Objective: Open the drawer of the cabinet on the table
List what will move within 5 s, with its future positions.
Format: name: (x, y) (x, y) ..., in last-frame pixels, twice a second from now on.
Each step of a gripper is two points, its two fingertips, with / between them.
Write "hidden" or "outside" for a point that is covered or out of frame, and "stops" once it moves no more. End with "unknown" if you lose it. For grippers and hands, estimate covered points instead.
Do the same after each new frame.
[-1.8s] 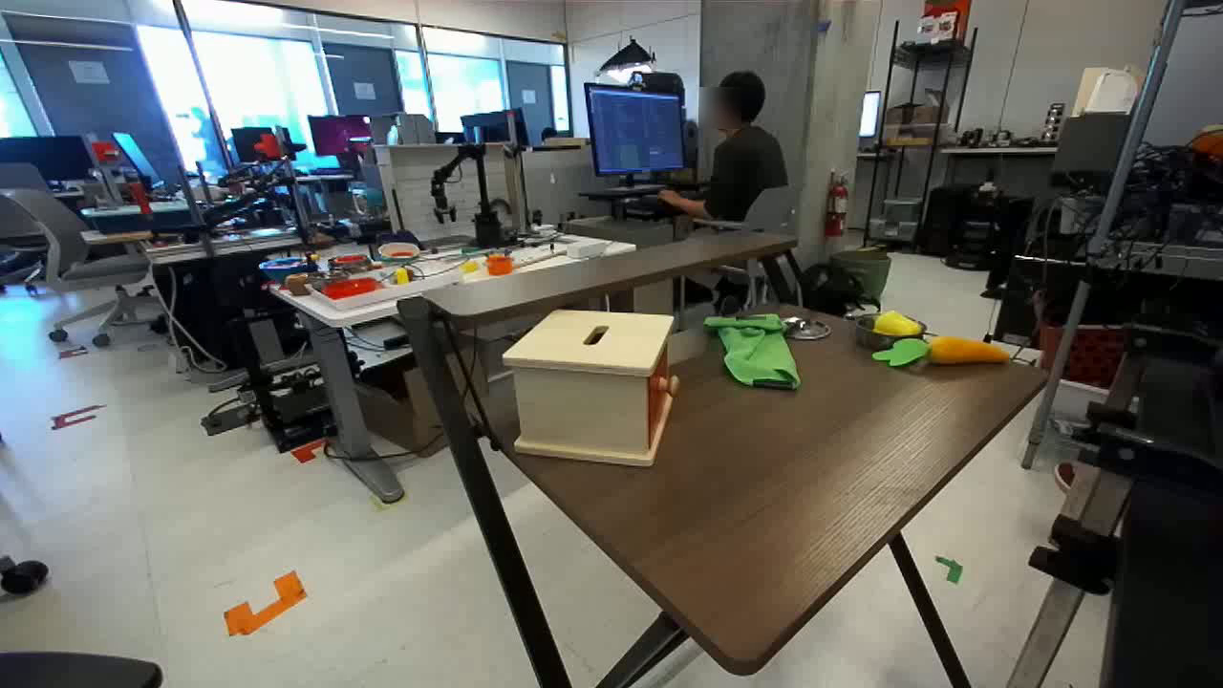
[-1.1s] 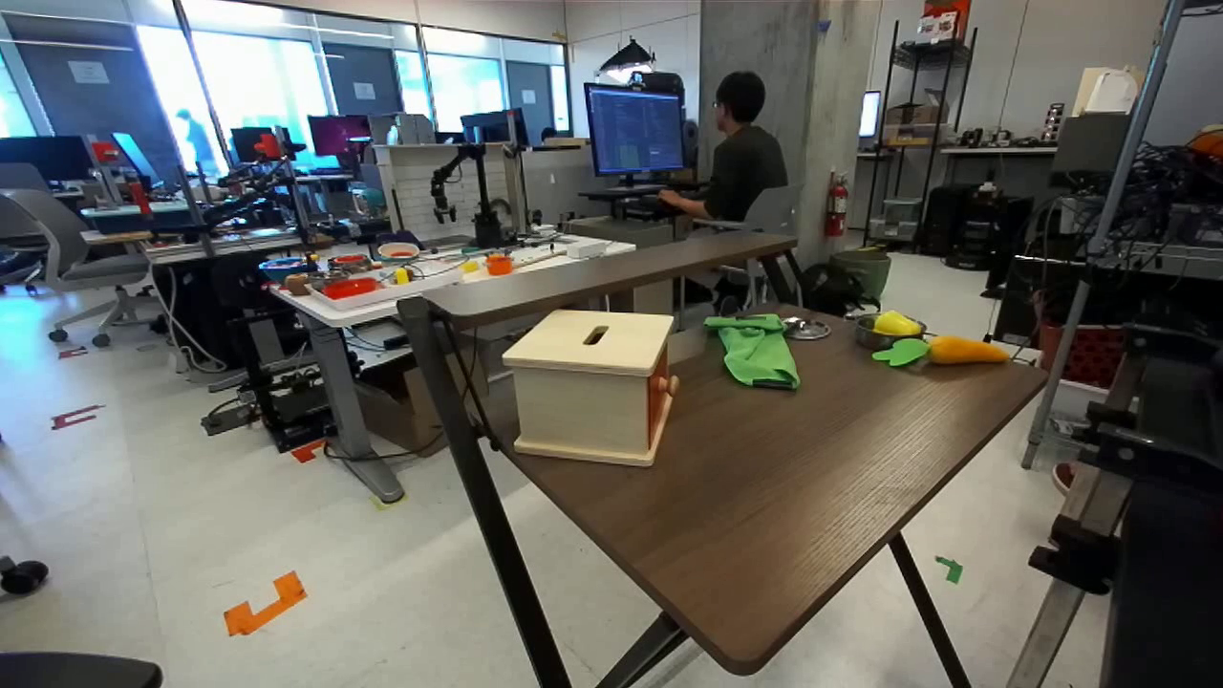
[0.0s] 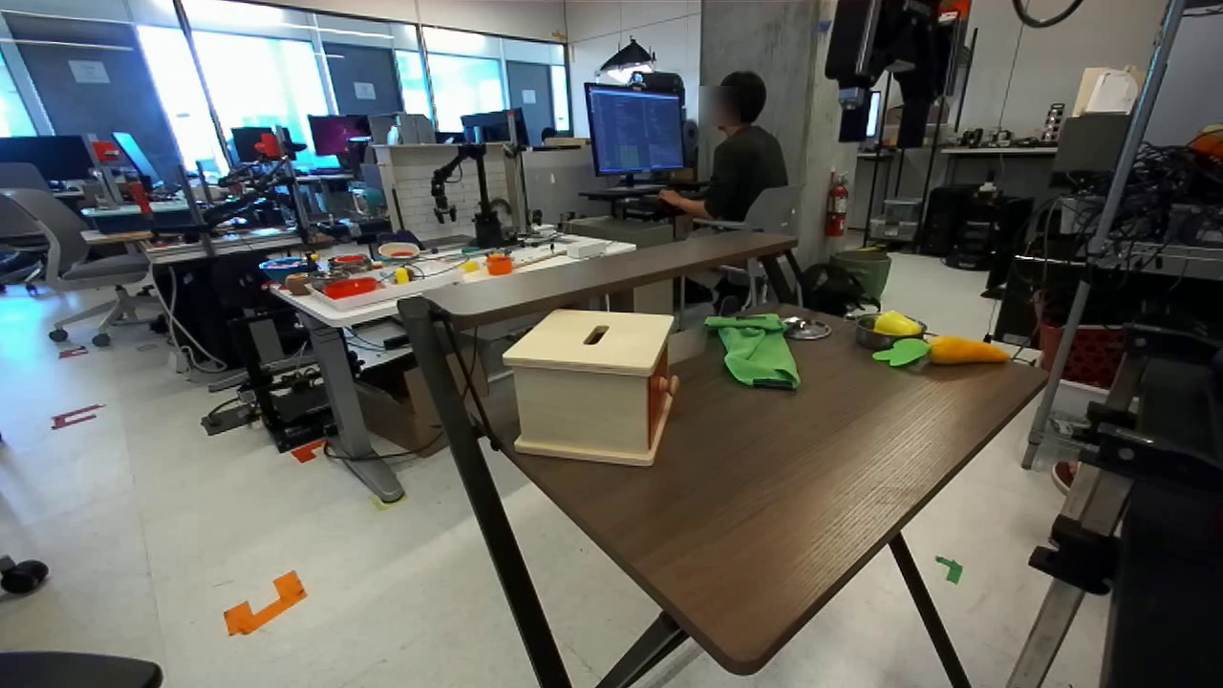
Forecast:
gripper: (907, 147)/(855, 143) (907, 152)/(859, 151) (825, 234)/(800, 251) (780, 316)/(758, 345) (746, 359)/(727, 392) (720, 372)/(708, 402) (705, 377)/(696, 406) (686, 377)/(678, 409) (682, 403)/(680, 418) (684, 414)/(684, 414) (680, 405)/(677, 422)

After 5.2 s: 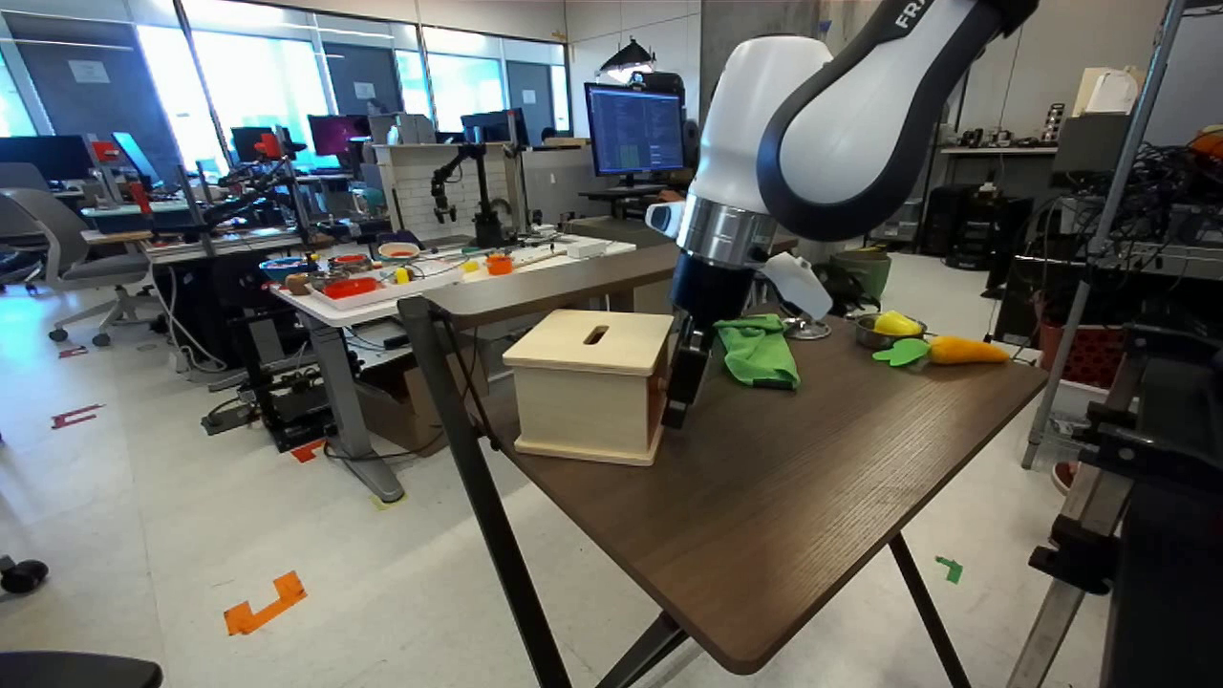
wooden drawer with red front: (608, 388) (608, 388) (608, 388) (611, 388) (628, 388) (640, 390) (644, 392) (646, 394) stops
gripper: (677, 398)/(672, 424) (671, 390)/(666, 414) (669, 400)/(667, 411) (673, 400)/(671, 411) (693, 400)/(691, 411) (705, 404)/(703, 415) (708, 406)/(706, 417) (710, 407)/(709, 419) (712, 408)/(710, 420) (715, 410)/(713, 422) (721, 414)/(720, 425)

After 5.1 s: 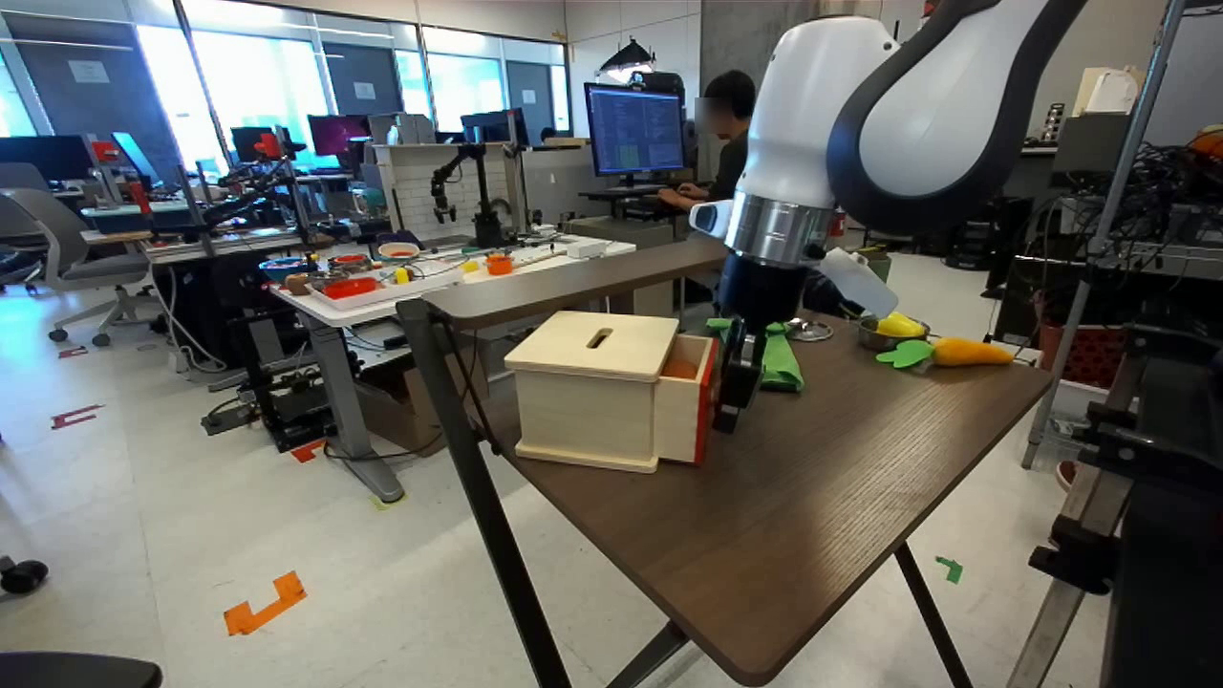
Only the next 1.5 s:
gripper: (724, 416)/(723, 430) (778, 462)/(786, 507) (798, 460)/(805, 511) (808, 371)/(806, 409)

